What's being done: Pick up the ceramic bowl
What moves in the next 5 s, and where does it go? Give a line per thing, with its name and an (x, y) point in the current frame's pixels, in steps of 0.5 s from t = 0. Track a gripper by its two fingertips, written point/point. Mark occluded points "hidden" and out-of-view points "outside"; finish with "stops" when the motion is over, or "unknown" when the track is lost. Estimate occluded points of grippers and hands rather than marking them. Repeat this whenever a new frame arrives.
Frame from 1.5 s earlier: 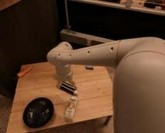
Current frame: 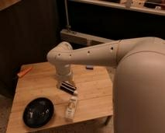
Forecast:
black ceramic bowl: (38, 113) (38, 113) (38, 113) (38, 113) (38, 113) (38, 113) (38, 113) (38, 113) (38, 113) (40, 112) (43, 110)
robot's right gripper: (58, 87)/(74, 85) (58, 87)/(74, 85) (55, 83)/(71, 81) (46, 76)/(59, 77) (45, 76)/(57, 77) (45, 87)/(59, 86) (51, 96)/(63, 96) (47, 101)/(59, 100) (50, 102)/(58, 101) (48, 105)/(55, 104) (46, 103)/(59, 101)

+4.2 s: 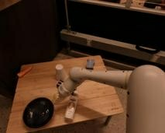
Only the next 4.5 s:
black ceramic bowl: (38, 113) (41, 111) (44, 109) (46, 109) (46, 109) (46, 109) (46, 109) (45, 108) (43, 105) (40, 102)
robot's right gripper: (50, 103)/(56, 103) (46, 106)/(57, 104) (47, 100)/(59, 99) (49, 102)/(61, 101) (52, 104)/(64, 102) (52, 104)/(63, 103) (51, 104)/(62, 102) (51, 104)/(59, 103) (54, 104)/(57, 104) (52, 98)/(54, 98)

